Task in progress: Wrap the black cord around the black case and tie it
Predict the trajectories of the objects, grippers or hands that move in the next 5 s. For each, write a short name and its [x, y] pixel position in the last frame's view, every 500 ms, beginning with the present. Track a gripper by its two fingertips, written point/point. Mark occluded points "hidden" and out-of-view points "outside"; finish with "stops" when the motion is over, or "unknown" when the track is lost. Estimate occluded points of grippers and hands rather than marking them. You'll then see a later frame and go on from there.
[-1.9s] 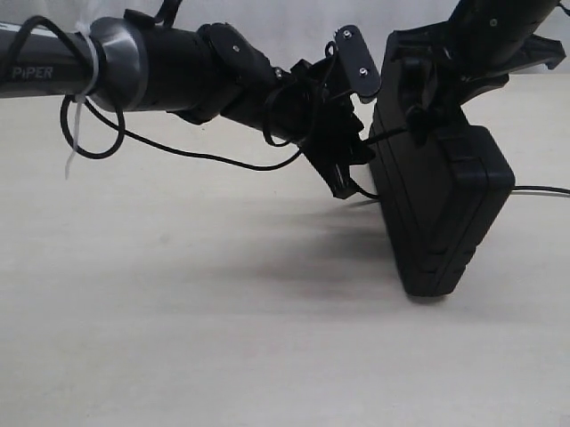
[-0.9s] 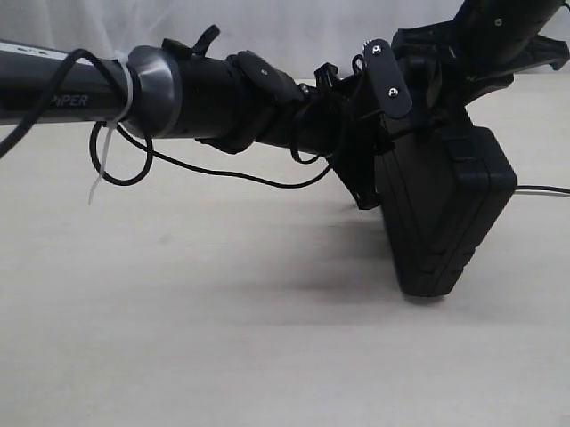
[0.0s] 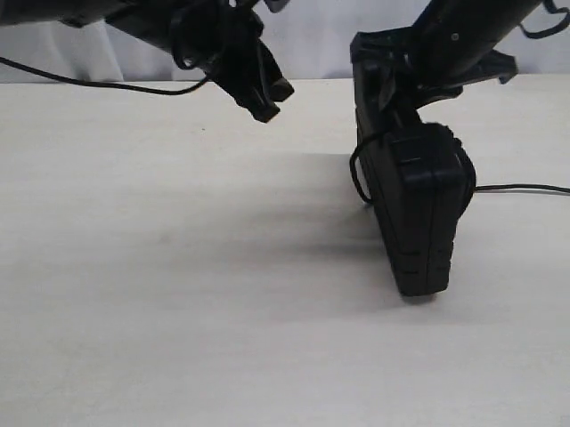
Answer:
black plastic case: [409, 176] [387, 214] [378, 206] [370, 222] [368, 226] stops
black cord: [436, 174] [438, 200] [434, 193] [421, 206] [419, 210] [416, 209] [414, 208] [411, 207] [408, 206] [404, 203] [401, 201]
robot's left gripper: [270, 62]/[290, 96] [231, 75]/[251, 105] [232, 92]/[250, 121] [232, 99]/[249, 128] [347, 169]/[347, 207] [379, 193]/[378, 233] [355, 189]/[355, 195] [354, 202]/[354, 207] [355, 209]/[355, 214] [355, 210]/[355, 215] [355, 201]/[355, 207]
robot's right gripper: [377, 111]/[397, 113] [294, 197]/[307, 198] [290, 195]/[302, 195] [284, 184]/[317, 180] [461, 138]/[500, 138] [505, 149]/[540, 160] [538, 189]/outside [529, 180]/[550, 204] [543, 170]/[563, 192] [529, 173]/[531, 174] [483, 142]/[486, 142]

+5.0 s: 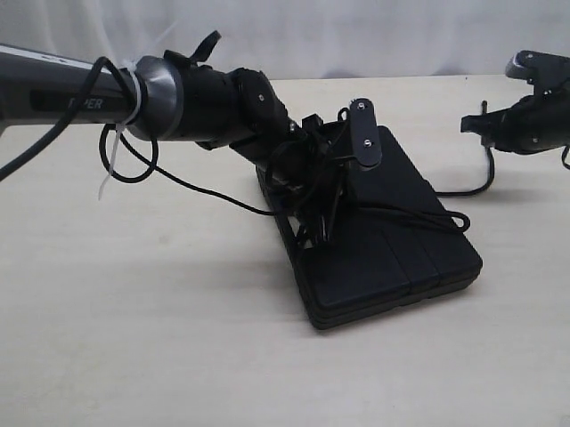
black plastic case: [368, 226] [368, 226] [368, 226] [368, 226] [368, 226] [367, 223] [362, 216] [357, 211] [357, 211] [356, 208] [352, 202]
black cord: [401, 201] [401, 199] [403, 199] [389, 181] [375, 162] [359, 144] [340, 130] [337, 124] [349, 125] [340, 125] [325, 121]
robot's left gripper: [355, 201]/[355, 207] [354, 200]/[355, 206] [354, 200]/[355, 205] [361, 193]/[362, 198] [329, 155]/[333, 157] [313, 133]/[316, 134] [276, 104]/[279, 105] [293, 102]/[295, 103] [311, 111]/[313, 114] [295, 107]/[298, 109] [245, 86]/[248, 86]
robot's right gripper: [483, 142]/[486, 142] [489, 156]/[512, 161] [490, 170]/[494, 170] [481, 152]/[485, 153] [474, 158]/[477, 158] [430, 159]/[433, 157] [408, 172]/[411, 169] [398, 175]/[401, 172] [401, 169]/[403, 166] [405, 166]/[408, 163] [415, 167]/[417, 164]

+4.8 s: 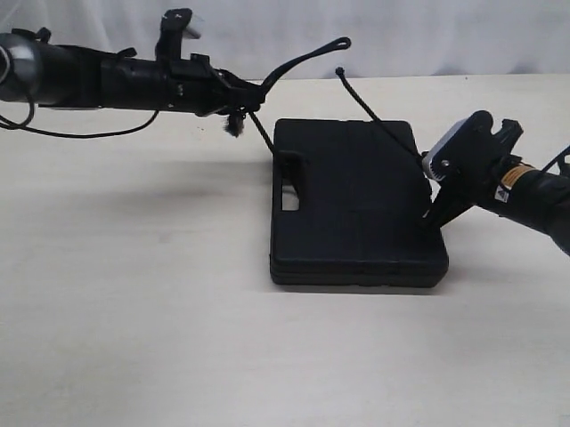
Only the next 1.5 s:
black plastic case: [354, 203] [348, 200] [342, 197] [338, 196]
robot's left gripper: [260, 92]/[263, 93] [262, 88]/[264, 89] [276, 97]/[278, 99] [253, 87]/[256, 88]
robot's right gripper: [419, 164]/[422, 161] [411, 153]/[413, 150] stops

